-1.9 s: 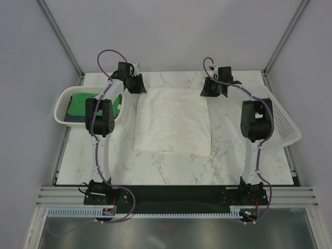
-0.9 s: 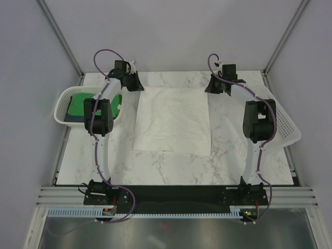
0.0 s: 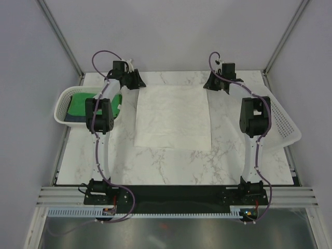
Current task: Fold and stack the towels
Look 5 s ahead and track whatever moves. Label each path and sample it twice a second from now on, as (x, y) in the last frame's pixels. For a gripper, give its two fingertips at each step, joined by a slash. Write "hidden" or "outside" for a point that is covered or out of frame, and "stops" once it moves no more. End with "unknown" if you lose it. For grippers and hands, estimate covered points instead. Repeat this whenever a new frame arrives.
white towel: (173, 118) (173, 118) (173, 115) (175, 99) (178, 90) (180, 97) (182, 116) (177, 123) (175, 116) (173, 110) (173, 110)
robot's left gripper: (142, 87)/(146, 86) (142, 87)/(146, 86) (145, 85)/(145, 85) (138, 66)/(138, 66) (134, 66)/(134, 66) (128, 69)/(128, 69) (120, 85)/(120, 85) (138, 96)/(138, 96) (142, 78)/(142, 78) (139, 78)/(139, 78) (136, 76)/(140, 76)
robot's right gripper: (205, 87)/(206, 87) (203, 86)/(205, 87) (204, 85)/(204, 85) (216, 68)/(216, 68) (226, 58)/(226, 58) (241, 64)/(241, 64) (246, 76)/(246, 76) (214, 87)/(214, 87) (203, 78)/(203, 78) (202, 76)/(202, 76) (201, 75)/(205, 76)

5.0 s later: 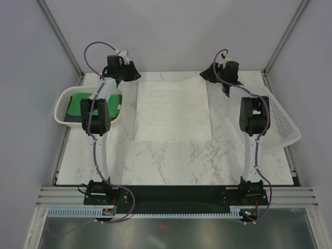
robot's left gripper: (136, 77)/(141, 76) (137, 82)/(142, 81) (139, 79)/(143, 78) (139, 82)/(144, 80) (143, 80)/(150, 79) (138, 76)/(145, 75) (138, 81)/(144, 80) (138, 86)/(144, 85) (145, 84)/(145, 84) (144, 83)/(144, 83) (141, 88)/(141, 88)
robot's right gripper: (201, 74)/(205, 75) (204, 73)/(211, 75) (200, 79)/(207, 81) (201, 80)/(201, 80) (201, 82)/(201, 82) (201, 82)/(201, 82) (201, 80)/(201, 80) (200, 80)/(200, 80) (202, 80)/(202, 80) (207, 79)/(207, 79) (210, 88)/(210, 88)

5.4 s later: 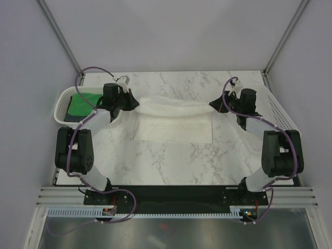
robot's left gripper: (139, 103)/(139, 103) (136, 112)/(136, 112) (136, 122)/(136, 122) (131, 124)/(136, 123) (135, 128)/(141, 127) (137, 133)/(137, 133) (127, 132)/(133, 131) (137, 126)/(142, 125) (137, 133)/(143, 132) stops
robot's right gripper: (211, 103)/(211, 103) (212, 114)/(212, 114) (212, 128)/(212, 129) (215, 128)/(221, 130) (212, 128)/(219, 131) (211, 137)/(214, 138) (212, 135)/(219, 138) (212, 118)/(216, 119) (209, 114)/(213, 115) (212, 104)/(212, 104) (211, 103)/(213, 104)

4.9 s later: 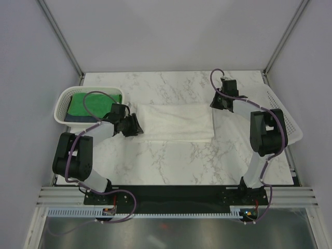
white towel: (174, 123) (174, 123) (173, 123) (172, 123) (172, 123) (174, 123) (175, 123) (175, 123) (175, 123) (168, 120) (149, 112)
robot's left gripper: (137, 133)/(142, 132) (138, 113)/(144, 111) (137, 121)/(143, 119) (136, 110)/(143, 108) (140, 112)/(147, 110) (138, 104)/(145, 102) (134, 126)/(144, 125) (136, 126)/(146, 124) (141, 124)/(141, 124) (136, 113)/(136, 113) (123, 98)/(123, 98)
robot's right gripper: (212, 105)/(212, 105) (205, 93)/(207, 93) (203, 110)/(203, 110) (201, 103)/(202, 104) (206, 134)/(207, 134) (213, 133)/(215, 133) (206, 110)/(220, 113) (207, 107)/(221, 109) stops

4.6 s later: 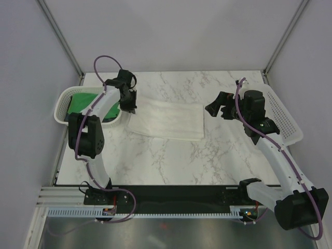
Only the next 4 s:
white towel: (166, 119) (143, 110) (123, 106) (108, 105) (100, 105) (95, 105) stops
robot's left gripper: (134, 113)/(134, 113) (116, 94)/(116, 94) (89, 101)/(89, 101) (74, 103)/(74, 103) (65, 107)/(65, 107) (62, 106)/(62, 106) (58, 106)/(61, 106) (54, 99)/(71, 99) (109, 74)/(126, 73)
robot's right gripper: (206, 107)/(221, 109) (206, 108)/(220, 109) (201, 111)/(214, 110) (199, 112)/(213, 110) (199, 113)/(214, 111) (199, 114)/(213, 111) (198, 115)/(213, 112) (199, 114)/(214, 112) (205, 109)/(222, 109)

